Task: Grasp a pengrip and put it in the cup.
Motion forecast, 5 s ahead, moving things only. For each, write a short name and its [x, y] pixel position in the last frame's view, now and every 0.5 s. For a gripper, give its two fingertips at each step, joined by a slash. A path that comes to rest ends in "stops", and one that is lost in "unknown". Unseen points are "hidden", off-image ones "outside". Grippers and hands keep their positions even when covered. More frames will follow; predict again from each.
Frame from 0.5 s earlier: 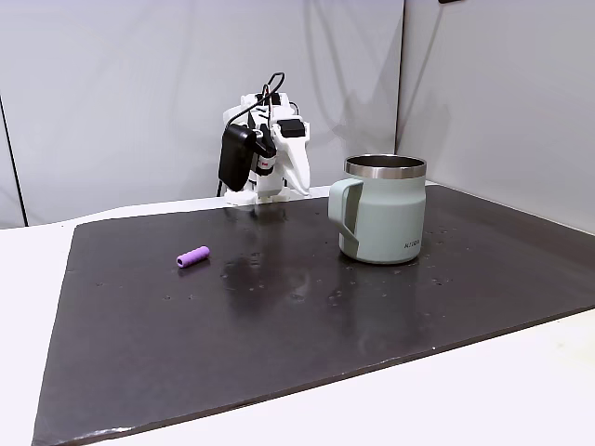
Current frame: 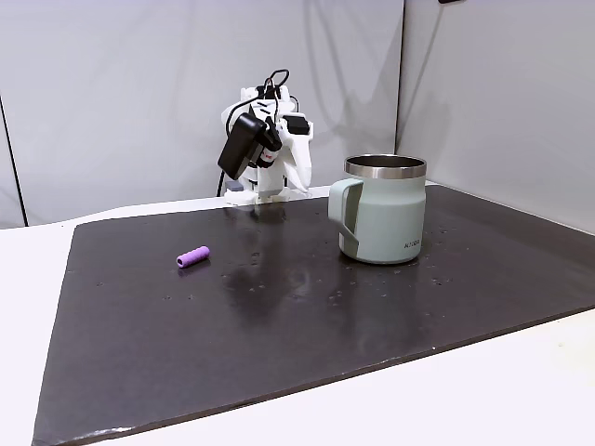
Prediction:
purple pen grip: [193, 257] [193, 257] [193, 257] [193, 257] [193, 257] [193, 257] [193, 257] [194, 258] [192, 257] [186, 254] [219, 215]
white robot gripper: [301, 190]/[306, 192] [266, 172]/[274, 171] [231, 153]/[242, 149] [201, 145]/[215, 140] [190, 175]/[204, 177] [178, 200]/[191, 206] [164, 225]/[180, 233] [184, 244]/[203, 255] [192, 255]/[210, 267] [184, 253]/[194, 260] [214, 214]/[222, 219]

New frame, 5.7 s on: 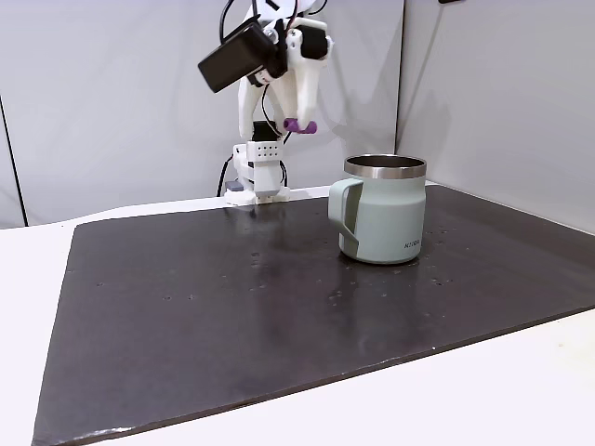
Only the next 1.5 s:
white robot gripper: [294, 127]/[303, 129] [325, 127]/[342, 123] [356, 126]/[380, 117] [381, 125]/[411, 111]

